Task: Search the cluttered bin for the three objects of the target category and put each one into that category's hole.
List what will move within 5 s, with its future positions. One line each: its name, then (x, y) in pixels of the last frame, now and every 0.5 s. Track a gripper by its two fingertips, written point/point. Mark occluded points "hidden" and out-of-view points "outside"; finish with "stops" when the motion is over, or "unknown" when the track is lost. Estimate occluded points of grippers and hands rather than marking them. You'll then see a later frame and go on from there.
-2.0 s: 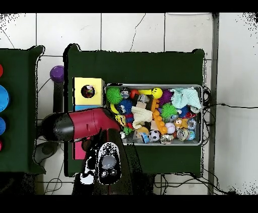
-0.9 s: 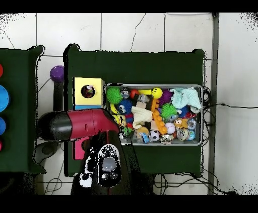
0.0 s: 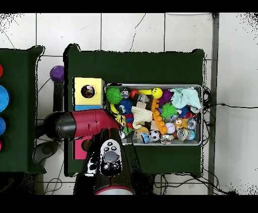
gripper: (79, 119)/(88, 120) (80, 118)/(89, 119) (80, 118)/(89, 119) (81, 118)/(89, 119) (81, 118)/(89, 120) (81, 118)/(89, 120) (81, 118)/(90, 120) (83, 118)/(91, 119) (88, 118)/(97, 119) (88, 118)/(97, 118) (88, 116)/(96, 116)

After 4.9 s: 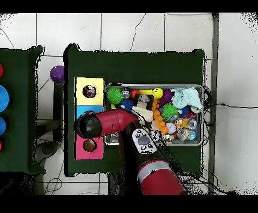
gripper: (88, 117)/(96, 117) (89, 115)/(97, 115) (92, 113)/(97, 113) (94, 111)/(94, 111) (94, 111)/(94, 111) (94, 110)/(94, 110) (94, 110)/(94, 110) (94, 111)/(94, 111) (96, 113)/(96, 113) (96, 116)/(96, 116) (100, 112)/(100, 112)

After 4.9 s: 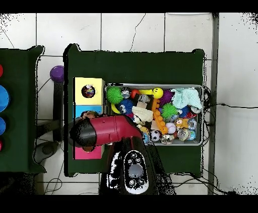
gripper: (99, 113)/(99, 113) (100, 112)/(100, 112) (93, 111)/(93, 111) (90, 113)/(90, 113) (92, 110)/(92, 110) (93, 108)/(93, 108) (94, 108)/(94, 108) (92, 109)/(98, 110) stops

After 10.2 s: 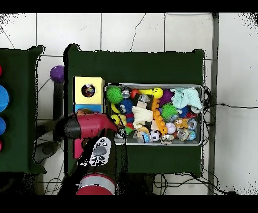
gripper: (91, 109)/(98, 110) (93, 109)/(95, 109) (93, 109)/(95, 109) (94, 109)/(95, 109) (95, 110)/(95, 110) (95, 109)/(95, 109) (94, 109)/(94, 109) (93, 109)/(93, 109) (91, 110)/(91, 110) (89, 110)/(89, 110) (86, 105)/(86, 105)

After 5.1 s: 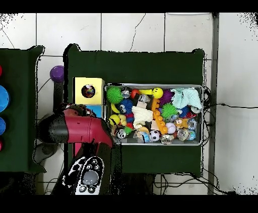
gripper: (86, 105)/(86, 105) (87, 105)/(87, 105) (92, 107)/(92, 107) (92, 123)/(92, 123) (91, 125)/(91, 125) (91, 125)/(91, 125) (94, 123)/(94, 123) (97, 121)/(97, 121) (95, 122)/(95, 122) (92, 122)/(92, 122) (92, 121)/(92, 121)

